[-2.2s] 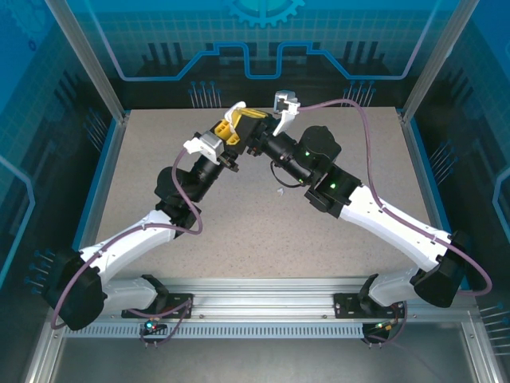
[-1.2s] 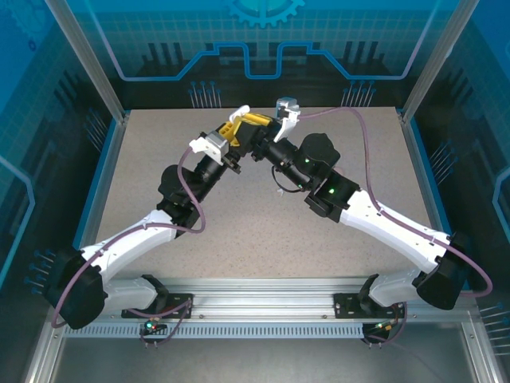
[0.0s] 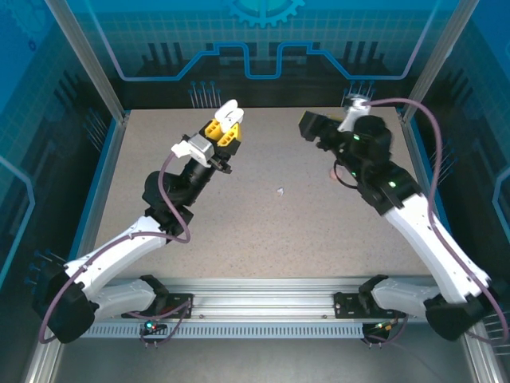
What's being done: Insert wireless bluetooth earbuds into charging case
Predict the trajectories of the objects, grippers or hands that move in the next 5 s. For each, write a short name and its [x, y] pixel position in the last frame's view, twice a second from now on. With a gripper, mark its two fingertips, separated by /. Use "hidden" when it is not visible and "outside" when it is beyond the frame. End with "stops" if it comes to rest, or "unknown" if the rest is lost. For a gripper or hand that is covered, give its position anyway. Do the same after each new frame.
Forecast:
robot's right gripper: [308, 113]/[331, 121] [276, 160]/[295, 161] [276, 177]/[293, 176] [278, 187]/[292, 186] [278, 188]/[290, 187] [278, 189]/[288, 188] [278, 189]/[287, 188] [279, 189]/[285, 189] [282, 190]/[288, 190] stops

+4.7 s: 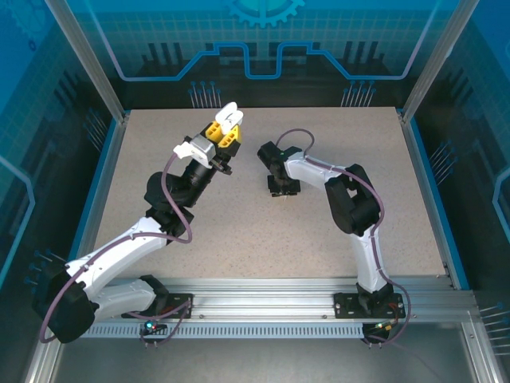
robot's right gripper: [282, 193]/[290, 193] [282, 193]/[290, 193] [282, 193]/[290, 193] [282, 193]/[288, 193] [286, 181]/[293, 182] [292, 118]/[300, 117] [271, 91]/[280, 87] [244, 98]/[251, 93] [232, 107]/[239, 101] [234, 107]/[241, 101] [247, 100]/[254, 96]

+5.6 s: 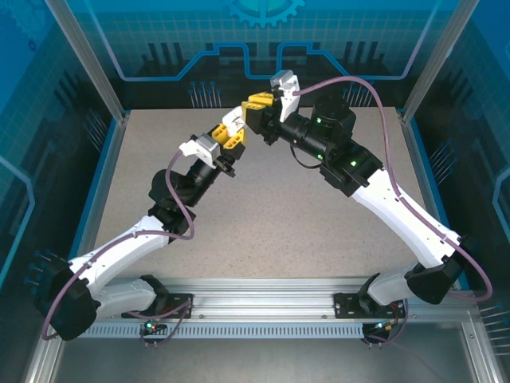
white earbud charging case: [235, 120] [234, 119] [235, 120] [235, 119] [236, 119] [236, 118] [236, 117] [238, 118] [243, 123] [247, 128] [252, 133]
white wireless earbud: hidden hidden hidden hidden [237, 119] [235, 120] [234, 120] [236, 121] [240, 126] [244, 130] [250, 135]
white wireless earbud: [241, 118] [241, 117] hidden hidden hidden hidden [245, 114] [247, 115] [251, 120] [255, 126] [260, 131]
robot's left gripper: [234, 124]/[241, 128] [234, 121]/[240, 126] [235, 122]/[242, 126] [236, 122]/[242, 127] [236, 122]/[242, 126] [236, 121]/[242, 126] [236, 120]/[243, 125] [238, 120]/[244, 125] [239, 120]/[245, 124] [240, 120]/[246, 125] [251, 136]/[256, 141]
robot's right gripper: [246, 102]/[252, 98] [245, 103]/[252, 98] [241, 105]/[248, 101] [241, 111]/[247, 106] [241, 113]/[250, 107] [241, 113]/[253, 104] [242, 115]/[255, 106] [245, 118]/[258, 109] [248, 128]/[261, 118] [279, 114]/[290, 109] [269, 65]/[269, 65]

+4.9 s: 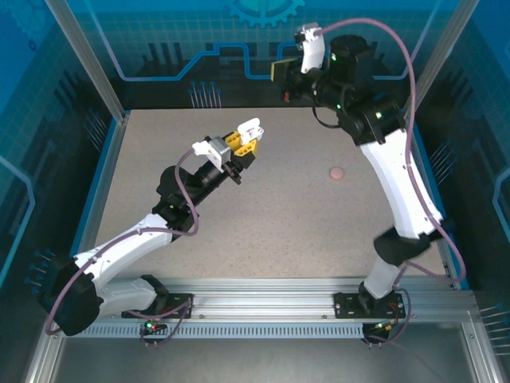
white earbud charging case: [250, 132] [259, 139] [263, 142] [264, 144] [263, 154] [266, 172] [270, 176] stops
white wireless earbud: [248, 134] [257, 140] hidden hidden hidden hidden hidden hidden hidden hidden hidden
white wireless earbud: [258, 130] [267, 137] hidden hidden hidden hidden hidden hidden hidden hidden hidden
robot's left gripper: [249, 134]/[254, 139] [259, 141]/[264, 146] [265, 145]/[270, 150] [265, 143]/[269, 148] [261, 152]/[266, 155] [264, 174]/[268, 175] [270, 176]/[275, 176] [266, 177]/[271, 177] [258, 177]/[272, 175] [222, 178]/[244, 172] [190, 152]/[216, 147]
robot's right gripper: [275, 66]/[275, 66] [258, 99]/[258, 99] [253, 123]/[253, 123] [271, 127]/[271, 127] [304, 147]/[308, 148] [307, 187]/[320, 190] [311, 185]/[327, 189] [313, 184]/[329, 188] [312, 180]/[332, 185] [310, 179]/[336, 185] [323, 166]/[351, 173]

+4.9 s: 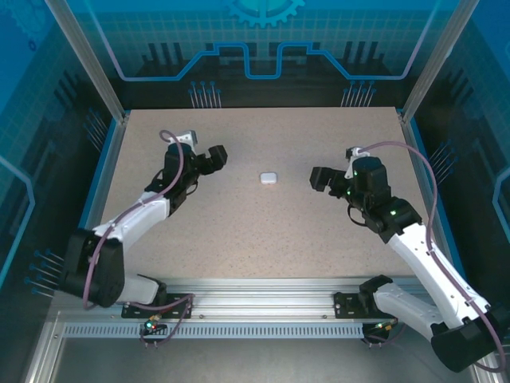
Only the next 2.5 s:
robot's left gripper: [195, 156]/[220, 150] [175, 158]/[204, 157] [168, 160]/[199, 165] [173, 179]/[201, 184] [168, 181]/[195, 183] [167, 173]/[194, 175]
robot's right gripper: [319, 169]/[347, 176] [340, 158]/[370, 166] [347, 149]/[378, 156] [343, 169]/[373, 169] [338, 188]/[366, 188] [337, 180]/[364, 180]

